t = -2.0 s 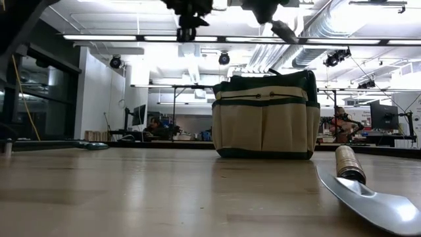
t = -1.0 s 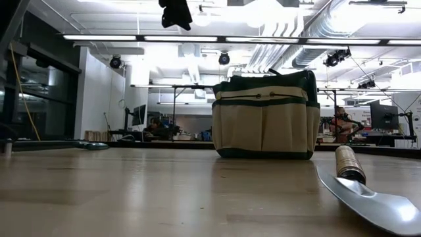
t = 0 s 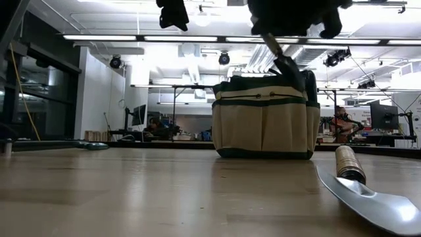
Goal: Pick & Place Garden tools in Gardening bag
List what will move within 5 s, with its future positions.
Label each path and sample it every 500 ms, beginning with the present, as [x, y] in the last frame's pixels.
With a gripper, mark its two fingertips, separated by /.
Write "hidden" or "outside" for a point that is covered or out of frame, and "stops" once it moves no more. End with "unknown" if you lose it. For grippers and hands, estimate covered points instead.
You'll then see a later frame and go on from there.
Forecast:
narrow wooden-handled trowel: [282, 58] [274, 61] [267, 64] [264, 64] [261, 67] [265, 73] [266, 76] [265, 78] [269, 75] [273, 76] [270, 79]
robot's right gripper: [254, 33]/[259, 34] [250, 44]/[255, 44] [243, 37]/[248, 37] [238, 42]/[243, 42] [233, 48]/[238, 48] [239, 56]/[243, 55] [239, 59]/[243, 59] [237, 60]/[242, 60] [239, 55]/[243, 55] [246, 56]/[250, 55] [247, 67]/[252, 67]

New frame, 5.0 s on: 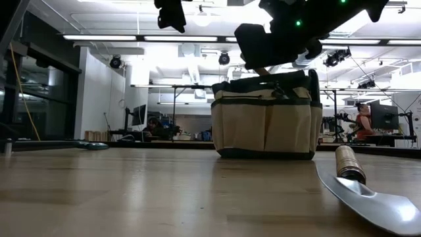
narrow wooden-handled trowel: [270, 79] [267, 78] [266, 79] [274, 78] [289, 92] stops
robot's left gripper: [183, 32]/[184, 26] [183, 32]/[184, 26] [183, 32]/[184, 26] [183, 32]/[184, 26] [183, 32]/[184, 26] [183, 33]/[184, 26] [183, 33]/[184, 26] [184, 30]/[186, 22] [189, 23]/[192, 16] [192, 12]/[194, 3] outside
robot's right gripper: [247, 67]/[252, 67] [246, 69]/[251, 68] [239, 68]/[249, 68] [246, 54]/[254, 54] [254, 43]/[257, 43] [270, 15]/[270, 15] [287, 24]/[287, 24] [360, 63]/[360, 63] outside outside [420, 79]/outside

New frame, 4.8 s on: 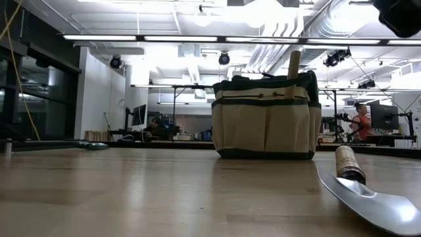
wide wooden-handled trowel: [367, 192] [367, 192] [367, 192] [367, 192] [367, 192] [348, 173] [325, 150] [257, 87] [228, 54] [231, 53] [242, 53]
robot's left gripper: outside [128, 4]/outside [103, 17]/[95, 4] [98, 25]/[90, 13] [93, 28]/[85, 16] [94, 28]/[86, 16] [92, 20]/[84, 8] outside [70, 13]/outside [62, 33]/[46, 14] [65, 17]/outside
robot's right gripper: outside [373, 114]/[411, 133] [337, 127]/[369, 142] [329, 149]/[361, 163] [319, 165]/[349, 179] [329, 170]/[343, 177] [301, 142]/[311, 148] [242, 66]/[249, 72] [226, 18]/[231, 23] [227, 28]/[232, 30] [237, 22]/[242, 24]

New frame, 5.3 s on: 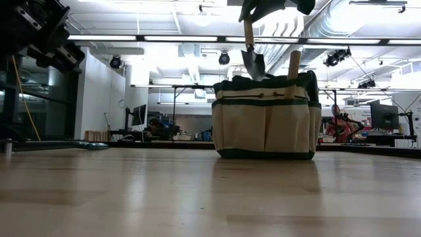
narrow wooden-handled trowel: [289, 92] [289, 92] [289, 92] [289, 92] [290, 93] [295, 94] [297, 95] [301, 95] [305, 94] stops
wide wooden-handled trowel: [251, 47] [253, 48] [251, 57] [249, 67] [246, 76] [253, 84] [256, 90] [260, 85] [265, 79] [267, 76] [267, 76]
robot's right gripper: [243, 21]/[247, 23] [245, 21]/[249, 23] [242, 18]/[246, 20] [240, 27]/[245, 28] [236, 41]/[241, 42] [244, 53]/[249, 53] [246, 63]/[251, 64] [249, 52]/[254, 53] [249, 55]/[258, 57] [255, 37]/[265, 41] [267, 26]/[267, 26]

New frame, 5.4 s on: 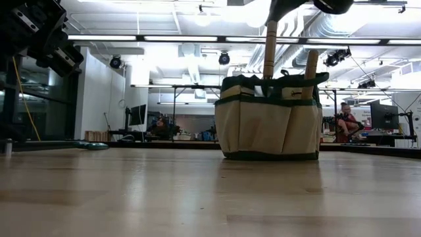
wide wooden-handled trowel: [267, 76] [267, 76] [268, 76] [268, 86] [268, 92] [270, 93] [272, 95] [274, 96] stops
robot's right gripper: [269, 28]/[269, 28] [278, 20]/[278, 20] [279, 19]/[279, 19] [276, 31]/[276, 31] [278, 35]/[278, 35] [273, 27]/[273, 27] [268, 39]/[268, 39] [274, 39]/[274, 39] [279, 31]/[279, 31] [284, 40]/[284, 40] [286, 47]/[286, 47]

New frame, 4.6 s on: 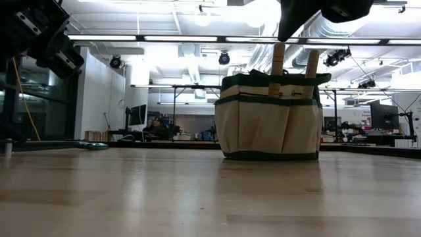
robot's left gripper: [65, 22]/[48, 2] [66, 22]/[48, 2] [65, 22]/[47, 2] [65, 22]/[47, 2] [66, 20]/[48, 0] [100, 44]/[94, 30] [94, 88]/[99, 79] [106, 93]/[113, 86] [112, 108]/[121, 104] [97, 125]/[107, 124] [90, 134]/[100, 133]
robot's right gripper: [284, 42]/[284, 42] [285, 48]/[285, 48] [314, 45]/[314, 45] [314, 47]/[314, 47] [312, 50]/[312, 50] [302, 30]/[302, 30] [318, 30]/[318, 30] [316, 37]/[316, 37] [302, 40]/[302, 40] [304, 45]/[304, 45] [307, 48]/[307, 48]

